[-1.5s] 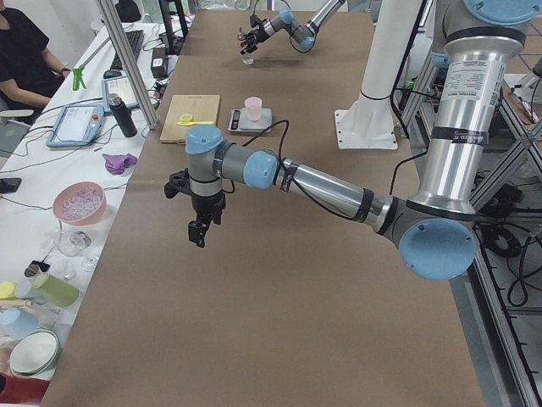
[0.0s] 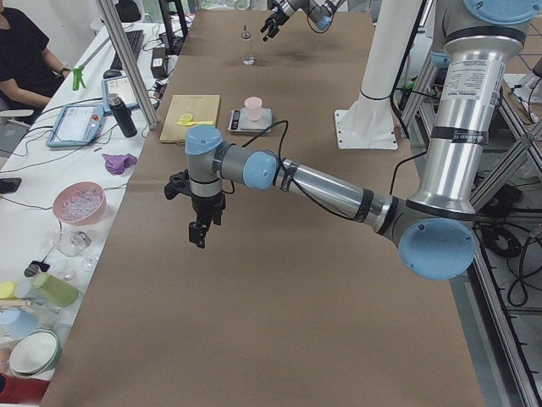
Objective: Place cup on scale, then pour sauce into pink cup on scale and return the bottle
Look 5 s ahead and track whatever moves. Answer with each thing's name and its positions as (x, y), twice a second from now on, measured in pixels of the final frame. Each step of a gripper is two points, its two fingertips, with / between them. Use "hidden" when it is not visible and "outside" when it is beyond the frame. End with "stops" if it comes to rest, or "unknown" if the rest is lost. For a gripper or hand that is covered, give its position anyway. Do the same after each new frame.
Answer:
robot's left gripper: (202, 246)/(217, 225) (202, 247)/(217, 226) (201, 246)/(217, 225) (192, 255)/(207, 232) (190, 297)/(203, 265) (213, 324)/(221, 289) (216, 326)/(223, 291) (217, 326)/(224, 291) (215, 320)/(222, 285) (214, 304)/(222, 272) (215, 304)/(222, 272)
robot's right gripper: (264, 40)/(261, 32) (272, 19)/(269, 15) outside outside outside outside (269, 2)/outside stops

